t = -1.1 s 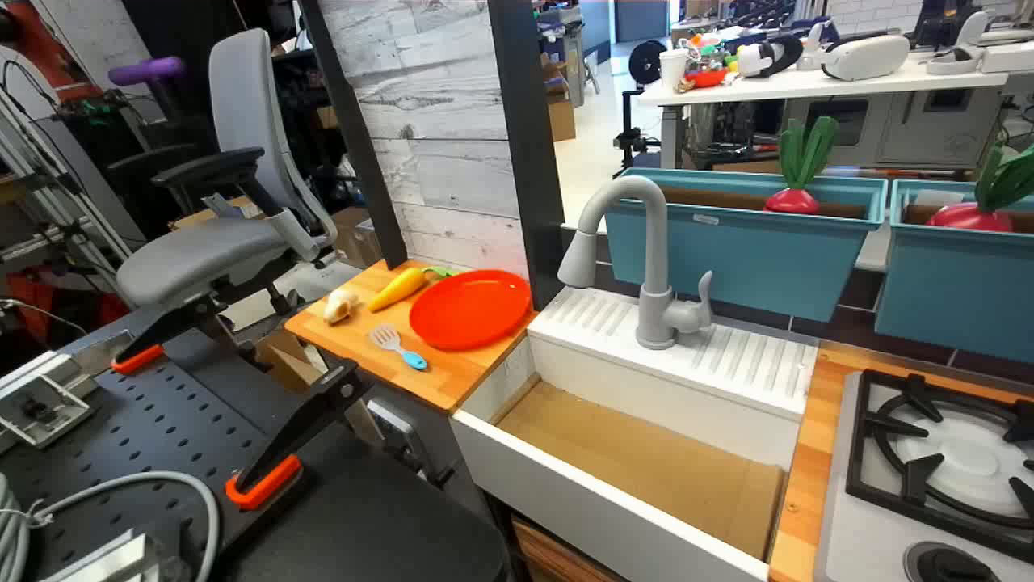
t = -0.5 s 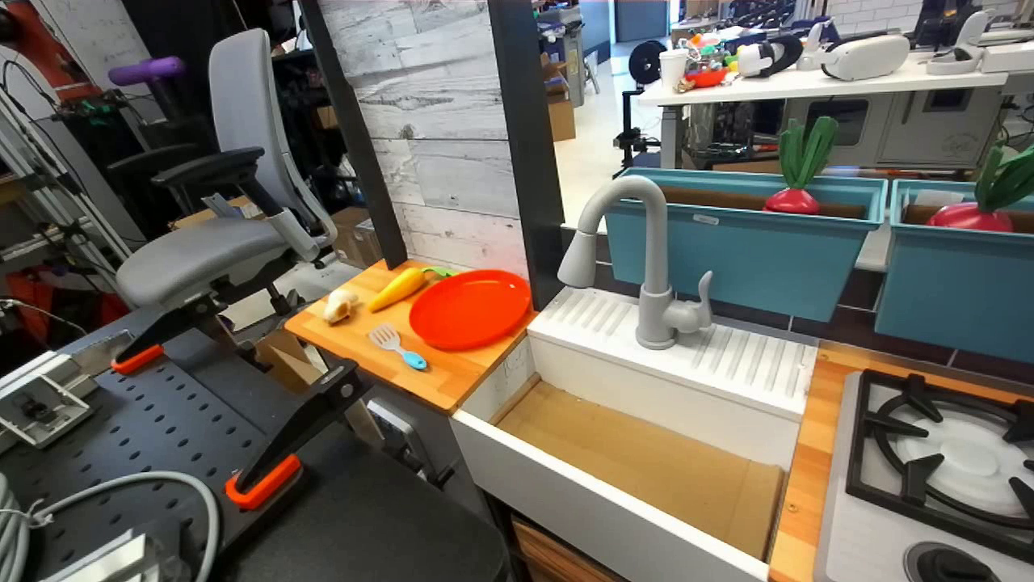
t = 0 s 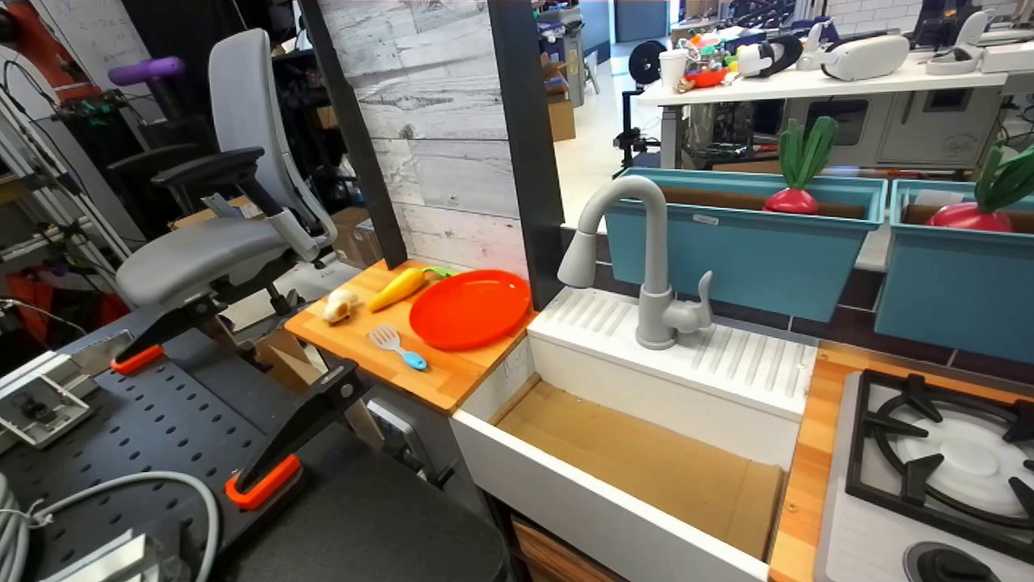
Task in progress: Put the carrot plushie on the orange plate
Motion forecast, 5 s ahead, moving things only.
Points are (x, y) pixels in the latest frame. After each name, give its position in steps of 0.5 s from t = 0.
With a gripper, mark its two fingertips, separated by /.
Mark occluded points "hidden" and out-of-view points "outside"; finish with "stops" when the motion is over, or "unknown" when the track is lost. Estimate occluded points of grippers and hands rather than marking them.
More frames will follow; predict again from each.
gripper: outside (127, 61)/(119, 48) (255, 153)/(245, 130) (335, 214)/(326, 189) (358, 248)/(348, 226) (362, 255)/(353, 233) (374, 291)/(366, 268) (389, 304)/(382, 283) (389, 298)/(386, 290) (396, 294)/(395, 293) (393, 282)/(393, 280)

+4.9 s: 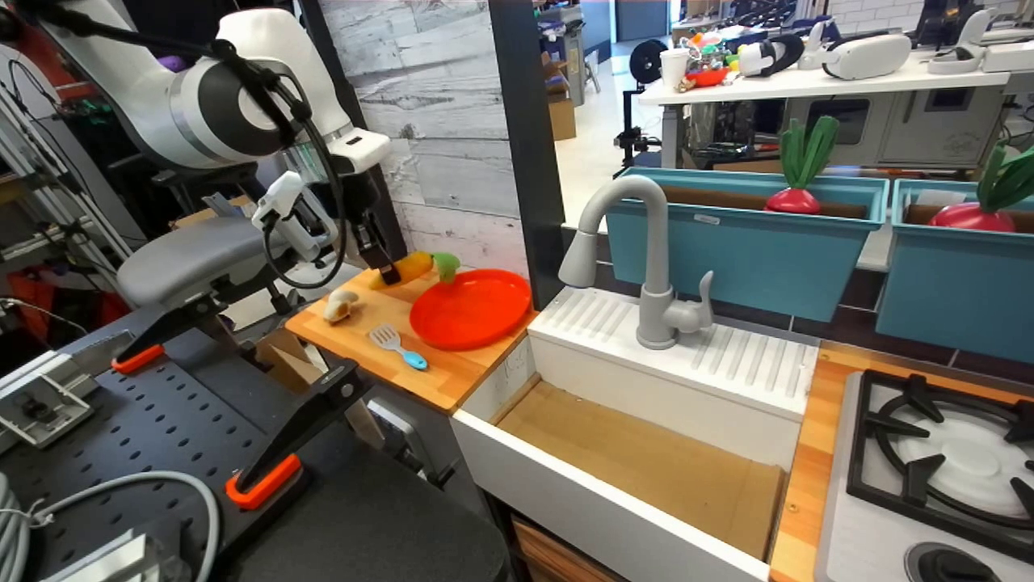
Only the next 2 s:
carrot plushie: (415, 267) (436, 293) (457, 306) stops
gripper: (394, 282)/(393, 279) (411, 303)/(411, 300) (436, 318)/(436, 315) (439, 320)/(439, 298) (410, 315)/(408, 279)

